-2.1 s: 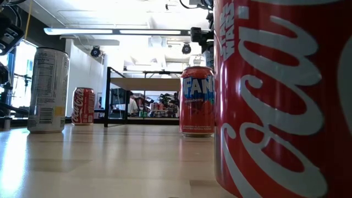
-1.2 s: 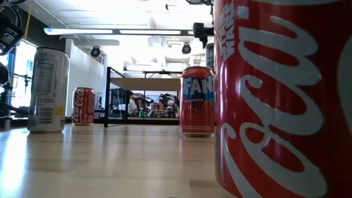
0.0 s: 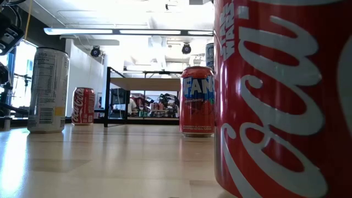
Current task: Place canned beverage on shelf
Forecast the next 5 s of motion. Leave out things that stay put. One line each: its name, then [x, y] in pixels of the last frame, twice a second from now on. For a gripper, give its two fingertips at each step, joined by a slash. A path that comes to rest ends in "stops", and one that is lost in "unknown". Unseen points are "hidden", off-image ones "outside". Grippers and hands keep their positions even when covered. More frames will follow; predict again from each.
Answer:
robot's right gripper: [216, 34]/[241, 43] [253, 27]/[290, 39] [300, 14]/outside [327, 5]/outside outside [336, 41]/outside [334, 48]/outside [335, 48]/outside [333, 58]/outside [337, 58]/outside [342, 57]/outside

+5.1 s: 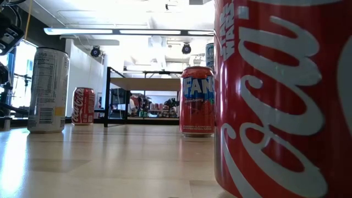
robot's right gripper: [342, 57]/outside [323, 56]/[351, 56] [279, 55]/[301, 55] [245, 61]/[264, 61] [235, 64]/[254, 65] [234, 63]/[257, 65] [233, 62]/[258, 64] [238, 43]/[266, 46] [244, 46]/[271, 57] [237, 60]/[260, 70] [227, 57]/[250, 67]

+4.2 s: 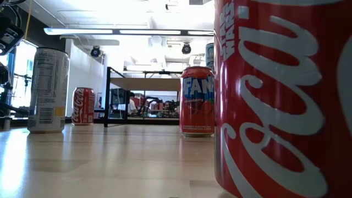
robot's right gripper: [248, 55]/[274, 68] [230, 57]/[252, 66] [229, 65]/[253, 76] [233, 73]/[256, 82] [228, 70]/[254, 79] [223, 70]/[251, 79] [224, 73]/[251, 80] [228, 75]/[246, 80] [228, 66]/[247, 71] [231, 39]/[248, 45] [225, 16]/[241, 21]

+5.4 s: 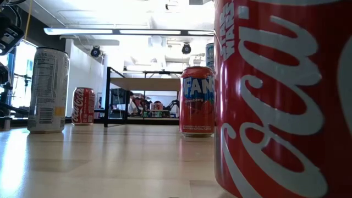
robot's right gripper: [224, 21]/[240, 26] [217, 27]/[233, 30] [209, 42]/[223, 44] [209, 45]/[224, 47] [210, 45]/[224, 47] [209, 45]/[225, 47] [207, 45]/[226, 48] [205, 45]/[229, 48] [210, 45]/[235, 49] [216, 42]/[243, 47] [219, 42]/[248, 48]

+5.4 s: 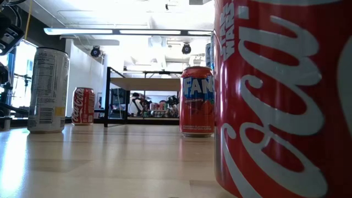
robot's right gripper: [236, 49]/[267, 53] [280, 56]/[322, 56] outside outside outside outside outside outside outside outside outside

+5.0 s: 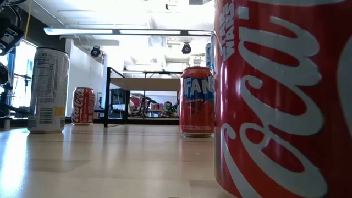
robot's right gripper: outside outside outside outside outside/[280, 1] [228, 36]/[250, 38] [226, 57]/[247, 56] [222, 70]/[242, 70] [213, 77]/[233, 77] [217, 77]/[238, 77] [216, 76]/[243, 76]

